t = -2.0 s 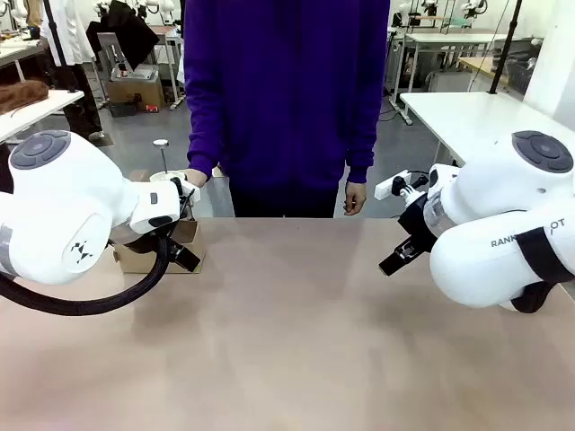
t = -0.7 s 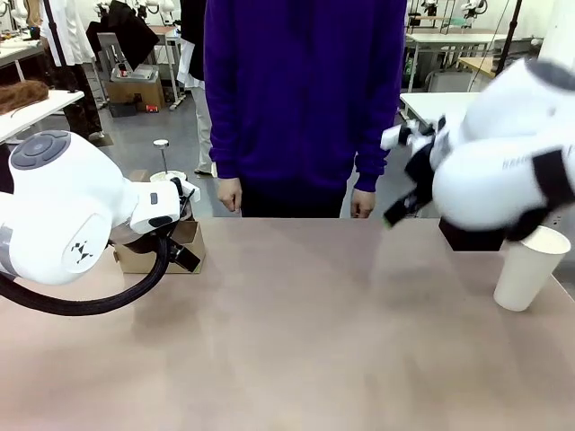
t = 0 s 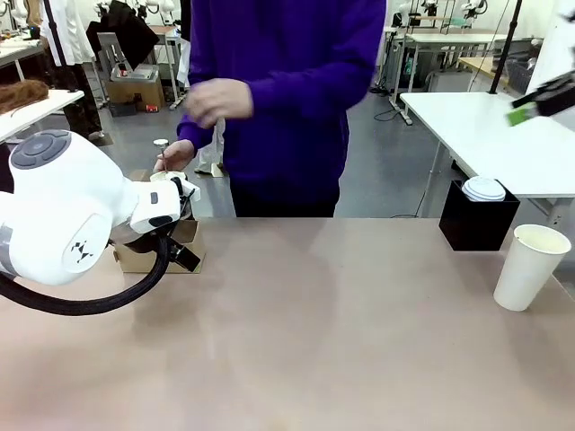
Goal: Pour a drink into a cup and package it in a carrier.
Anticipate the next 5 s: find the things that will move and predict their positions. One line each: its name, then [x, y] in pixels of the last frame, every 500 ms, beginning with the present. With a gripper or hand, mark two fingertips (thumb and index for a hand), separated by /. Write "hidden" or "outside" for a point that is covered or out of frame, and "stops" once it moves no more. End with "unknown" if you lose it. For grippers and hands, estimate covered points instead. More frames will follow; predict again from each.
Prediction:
white paper cup: [528, 268] [528, 268] [528, 268] [528, 268] [528, 268] [528, 268] [528, 267] [524, 266] [519, 265] [514, 266] [511, 266]
glass French press: [173, 198] [173, 198] [173, 198] [173, 199] [173, 201] [173, 201] [173, 201] [173, 201] [173, 201] [167, 162] [164, 110]
hand on the right: [193, 115]/[186, 106] [156, 149]/[139, 149] [149, 158]/[129, 161] [152, 164]/[133, 168] [156, 170]/[138, 170] [161, 174]/[143, 171] [163, 175]/[146, 172] [164, 176]/[146, 172] [164, 176]/[146, 171] [153, 131]/[136, 132] [155, 64]/[134, 57]
robot's right gripper: [519, 110]/[515, 121] outside [570, 184]/outside outside outside [572, 251]/outside [551, 252]/[555, 275] [541, 250]/[542, 271] [527, 249]/[529, 269] [507, 253]/[512, 273] [499, 254]/[503, 272]

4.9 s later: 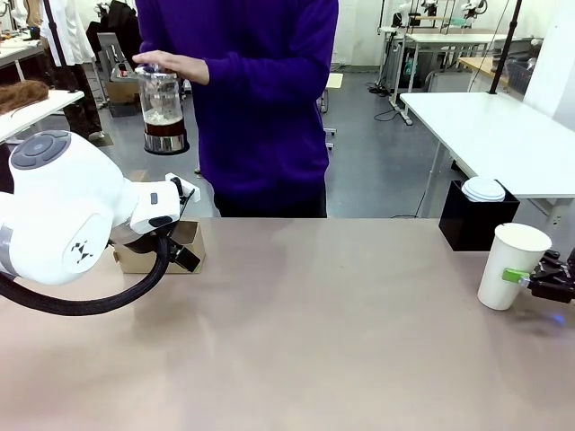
white paper cup: [511, 266] [509, 266] [505, 247] [417, 210] [380, 202] [379, 207] [378, 209] stops
glass French press: [164, 110] [167, 107] [184, 111] [217, 96] [265, 100] [300, 119] [323, 134] [333, 147] [342, 160] stops
hand on the left: outside outside [182, 84]/[180, 95] [209, 74]/[205, 87] [250, 67]/[248, 84] [289, 87]/[286, 102] [317, 103]/[313, 116] [334, 114]/[329, 128] [350, 125]/[346, 139] [355, 123]/[352, 139] [361, 122]/[357, 138]
hand on the right: [155, 66]/[133, 58] [159, 60]/[138, 53] [179, 66]/[159, 60] [226, 49]/[205, 41] [274, 54]/[259, 43] [298, 69]/[305, 69] [318, 85]/[337, 92] [333, 103]/[357, 114] [349, 120]/[376, 136] [352, 121]/[380, 140] [355, 122]/[383, 143]
robot's right gripper: [499, 254]/[503, 272] [497, 255]/[501, 271] [490, 235]/[493, 252] [410, 200]/[405, 215] [376, 194]/[367, 204] [370, 199]/[361, 209] stops

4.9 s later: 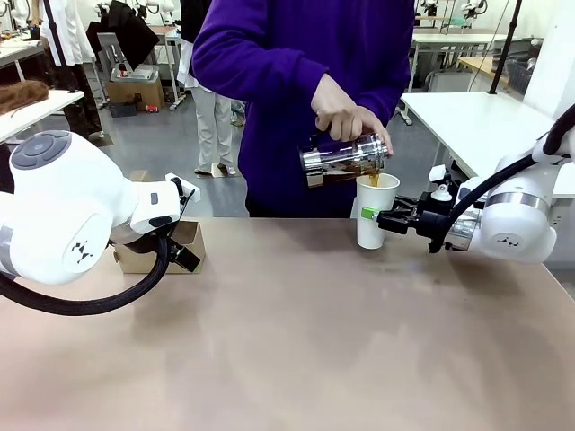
glass French press: [344, 158] [347, 158] [349, 157] [345, 161] [335, 173] [294, 165] [196, 189] [172, 202] stops
hand on the left: [359, 122]/[356, 138] [366, 121]/[361, 136] [369, 120]/[364, 136] [361, 123]/[358, 139] [338, 141]/[330, 153] [277, 134]/[275, 148] [199, 160]/[198, 172] [179, 175]/[181, 185] [181, 181]/[184, 189] [217, 194]/[216, 200] [252, 208]/[249, 212]
hand on the right: [354, 121]/[383, 143] [358, 123]/[385, 144] [359, 125]/[387, 145] [355, 122]/[383, 143] [333, 118]/[361, 139] [279, 107]/[293, 119] [200, 144]/[186, 151] [171, 160]/[153, 168] [264, 160]/[267, 175] [348, 168]/[361, 178] [433, 176]/[455, 181]

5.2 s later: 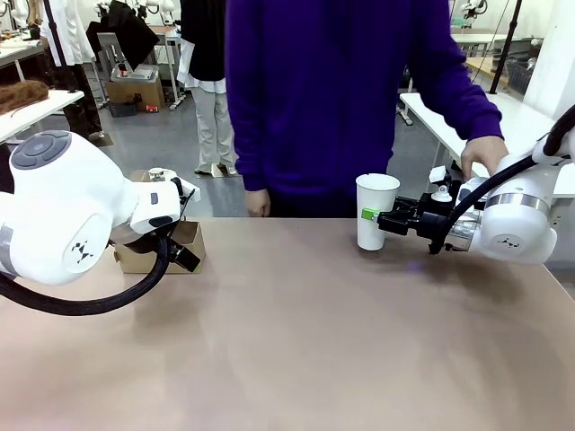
white paper cup: [375, 210] [375, 210] [375, 210] [374, 212] [376, 213] [376, 214] [374, 214] [374, 213] [375, 213] [376, 212] [395, 177]
glass French press: [172, 202] [172, 202] [172, 202] [172, 202] [172, 202] [172, 202] [172, 202] [172, 202] [173, 201] [173, 200] [229, 182]
white plastic lid: [483, 186] [488, 150] [377, 171] [377, 181] [381, 184] [382, 185] [381, 184] [381, 184] [382, 184] [382, 183] [402, 145]
hand on the left: [267, 214]/[261, 216] [295, 195]/[291, 202] [358, 198]/[365, 227] [358, 202]/[369, 246] [361, 201]/[376, 239] [361, 201]/[378, 237] [306, 197]/[314, 219] [250, 187]/[254, 201] [216, 178]/[223, 192] [182, 169]/[192, 182] [221, 147]/[221, 163]
hand on the right: [466, 180]/[492, 182] [466, 146]/[498, 153] [367, 163]/[370, 171] [362, 171]/[372, 188] [363, 176]/[385, 194] [359, 178]/[380, 194] [364, 172]/[375, 181] [367, 174]/[372, 180] [362, 185]/[365, 191] [358, 195]/[358, 201] [360, 193]/[359, 200]
robot's right gripper: [371, 203]/[362, 212] [371, 203]/[362, 212] [371, 203]/[362, 212] [371, 203]/[362, 213] [373, 205]/[364, 214] [372, 206]/[363, 215] [372, 204]/[363, 214] [371, 204]/[363, 214] [371, 204]/[363, 214] [372, 205]/[363, 214] [392, 169]/[385, 179]

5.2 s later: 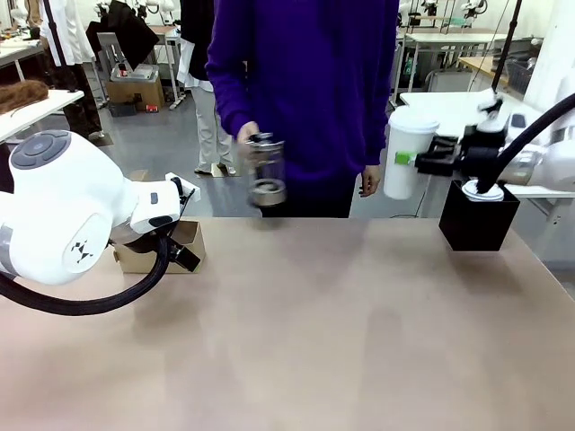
white paper cup: [407, 154] [417, 131] stops
glass French press: [266, 171] [371, 153] [413, 128] [438, 103] hidden hidden hidden hidden hidden hidden hidden
white plastic lid: [414, 119] [426, 85] stops
hand on the left: [256, 136]/[249, 152] [359, 134]/[360, 146] outside outside outside outside [488, 97]/[490, 106] [489, 96]/[490, 105] [485, 99]/[486, 109] [481, 101]/[482, 111] outside
robot's left gripper: [195, 269]/[165, 249] [195, 269]/[165, 249] [195, 269]/[165, 249] [195, 269]/[165, 249] [194, 266]/[163, 247] [174, 213]/[136, 201] [161, 173]/[118, 169] [160, 187]/[141, 186] [150, 187]/[145, 187] stops
robot's right gripper: [402, 142]/[396, 154] [409, 118]/[407, 127] stops

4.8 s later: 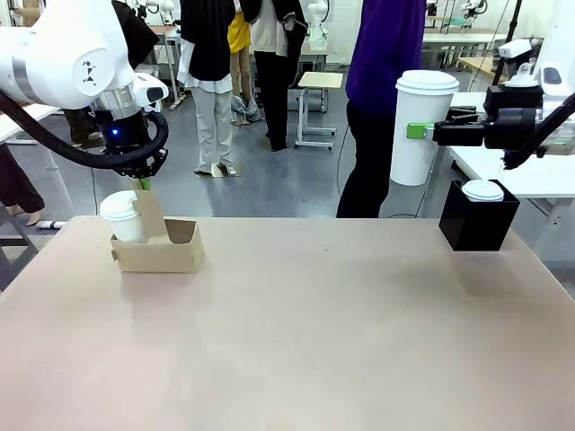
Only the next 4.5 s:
white paper cup: [420, 129] [420, 129] [420, 129] [420, 129] [420, 129] [420, 129] [420, 129] [399, 155] [383, 184] [378, 199]
white plastic lid: [428, 82] [428, 82] [428, 82] [428, 82] [428, 82] [428, 82] [428, 82] [405, 110] [389, 143] [384, 162]
cardboard cup carrier: [157, 236] [151, 224] [186, 222] [237, 250] [272, 284] [286, 298] stops
white lidded cup: [128, 226] [121, 214] [153, 211] [205, 240] [243, 273] [258, 287] stops
hand on the left: outside [348, 127]/[343, 129] [320, 125]/[316, 129] [301, 125]/[297, 128] outside outside outside outside outside [248, 169]/[245, 173]
hand on the right: outside [389, 117]/[391, 122] [385, 120]/[385, 125] [367, 123]/[368, 127] [349, 124]/[351, 129] [350, 135]/[349, 141] [352, 145]/[350, 150] [335, 151]/[333, 156] [336, 158]/[334, 164] [345, 164]/[343, 170]
robot's left gripper: [148, 189]/[147, 189] [142, 175]/[141, 175] [176, 157]/[174, 158] [245, 201]/[244, 201] [283, 238]/[282, 238] [293, 248]/[291, 248] [309, 247]/[277, 246] [306, 238]/[258, 233] [231, 220]/[194, 200] [192, 219]/[169, 196]
robot's right gripper: [408, 120]/[407, 129] [408, 120]/[406, 129] [409, 120]/[407, 129] [409, 120]/[407, 129] [409, 120]/[407, 129] [409, 120]/[407, 129] [409, 120]/[407, 129] [387, 143]/[393, 152] [361, 176]/[379, 194] [359, 190]/[379, 210]

